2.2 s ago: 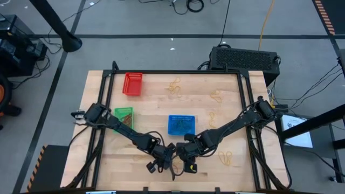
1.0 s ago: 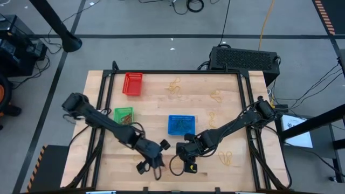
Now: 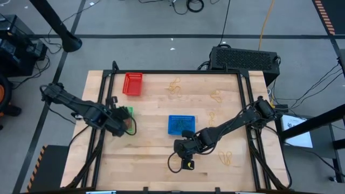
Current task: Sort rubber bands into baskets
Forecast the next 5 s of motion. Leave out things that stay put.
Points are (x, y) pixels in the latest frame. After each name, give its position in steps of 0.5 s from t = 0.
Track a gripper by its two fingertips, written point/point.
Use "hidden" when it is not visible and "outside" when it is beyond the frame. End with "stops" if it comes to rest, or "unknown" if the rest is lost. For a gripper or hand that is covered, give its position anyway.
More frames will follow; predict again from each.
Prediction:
yellow rubber band: (175, 91) (175, 91) (175, 91) (175, 91) hidden hidden (175, 91) (175, 91) (174, 91) (172, 94) (169, 100)
robot's left gripper: (123, 114)/(123, 114) (119, 111)/(119, 111) (119, 112)/(119, 113) (122, 111)/(123, 114) (147, 110)/(147, 113) (146, 98)/(147, 102) (149, 102)/(149, 105) (149, 101)/(149, 105) (149, 100)/(149, 104) (151, 109)/(151, 112) (159, 102)/(159, 105)
robot's right gripper: (180, 155)/(180, 152) (179, 156)/(179, 152) (178, 156)/(179, 153) (178, 156)/(178, 152) (172, 131)/(172, 127) (170, 93)/(172, 90) (177, 84)/(178, 82) (177, 87)/(179, 86) (181, 92)/(181, 92) (174, 89)/(174, 89) (166, 100)/(166, 100)

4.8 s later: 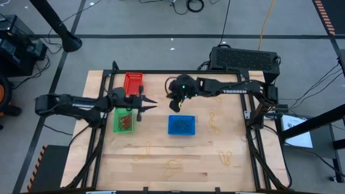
yellow rubber band: (169, 100) hidden hidden hidden hidden (150, 86) hidden hidden hidden hidden (134, 85)
robot's left gripper: (157, 103)/(157, 106) (161, 102)/(161, 106) (165, 101)/(164, 109) (168, 103)/(167, 108) (167, 105)/(167, 105) (152, 83)/(152, 83) (137, 79)/(137, 79) (137, 82)/(137, 83) (133, 82)/(136, 85) (142, 92)/(144, 95) (151, 124)/(151, 129)
robot's right gripper: (168, 95)/(168, 95) (166, 105)/(166, 105) (165, 104)/(165, 104) (165, 104)/(165, 104) (166, 105)/(166, 105) (179, 99)/(179, 98) (185, 101)/(186, 101) (190, 99)/(190, 99) stops

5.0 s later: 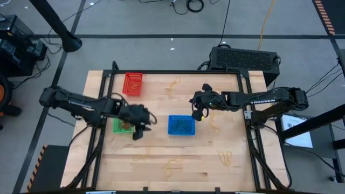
yellow rubber band: (143, 153) hidden hidden hidden hidden hidden hidden hidden (136, 84) hidden hidden
robot's left gripper: (151, 124)/(151, 129) (148, 140)/(148, 146) (145, 153)/(145, 159) (146, 151)/(146, 156) (144, 151)/(144, 154) (141, 149)/(141, 149) (141, 111)/(141, 111) (131, 81)/(131, 81) (132, 81)/(132, 81) (131, 84)/(133, 85) (131, 82)/(134, 86)
robot's right gripper: (189, 101)/(190, 101) (187, 102)/(187, 101) (185, 103)/(185, 103) (185, 107)/(185, 106) (185, 108)/(185, 108) (185, 108)/(185, 108) (185, 108)/(185, 108) (184, 107)/(185, 106) (187, 101)/(188, 100) (193, 103)/(193, 103) (197, 102)/(197, 101)

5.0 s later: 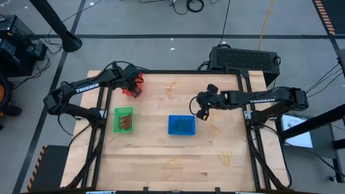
yellow rubber band: (213, 123) (213, 123) (213, 123) (213, 123) (213, 123) (212, 121) (199, 118) (184, 118) (175, 120) stops
robot's left gripper: (131, 82)/(134, 86) (147, 91)/(149, 95) (158, 111)/(157, 116) (158, 111)/(158, 116) (158, 111)/(158, 116) (158, 112)/(158, 117) (161, 117)/(161, 122) (171, 118)/(170, 123) (176, 123)/(175, 128) (177, 121)/(176, 127) (177, 124)/(176, 125)
robot's right gripper: (197, 102)/(197, 101) (210, 94)/(210, 94) (212, 113)/(213, 112) (210, 115)/(212, 114) (210, 120)/(215, 118) (214, 118)/(214, 118) (198, 110)/(198, 110) (181, 114)/(181, 114) (176, 119)/(176, 119) stops

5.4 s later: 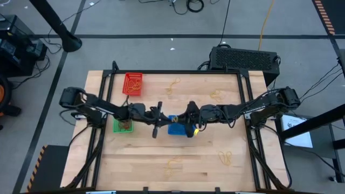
yellow rubber band: (175, 119) (158, 103) hidden hidden (136, 84) hidden (135, 86) stops
robot's left gripper: (174, 123)/(174, 123) (154, 99)/(154, 99) (140, 83)/(140, 83) (134, 83)/(134, 83) (132, 82)/(135, 85) (139, 83)/(142, 87) (160, 126)/(159, 132) (166, 156)/(164, 162) (175, 162)/(172, 168) (176, 157)/(174, 163) (173, 156)/(172, 162)
robot's right gripper: (174, 120)/(174, 119) (176, 124)/(177, 120) (176, 124)/(177, 120) (177, 125)/(178, 120) (178, 125)/(179, 120) (178, 125)/(179, 120) (178, 126)/(179, 121) (181, 140)/(182, 135) (208, 164)/(210, 161) (214, 167)/(216, 163) (213, 167)/(215, 164)

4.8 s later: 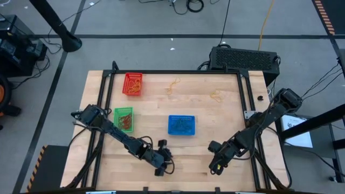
yellow rubber band: (172, 167) (172, 167) (170, 163) (160, 141) (146, 101) (139, 85) (139, 84) (138, 84) stops
robot's left gripper: (173, 157)/(172, 163) (173, 156)/(173, 162) (171, 160)/(171, 161) (162, 140)/(162, 141) (144, 94)/(144, 94) (133, 79)/(133, 79) (133, 77)/(133, 77) (133, 84)/(133, 84) (132, 84)/(135, 86) (131, 80)/(134, 83) (142, 70)/(145, 74)
robot's right gripper: (214, 167)/(216, 163) (212, 166)/(215, 163) (210, 164)/(213, 160) (200, 148)/(203, 145) (195, 136)/(197, 132) (195, 130)/(197, 125) (200, 106)/(203, 102) (202, 89)/(205, 85) (209, 87)/(212, 84) (214, 89)/(218, 86) (214, 90)/(218, 88)

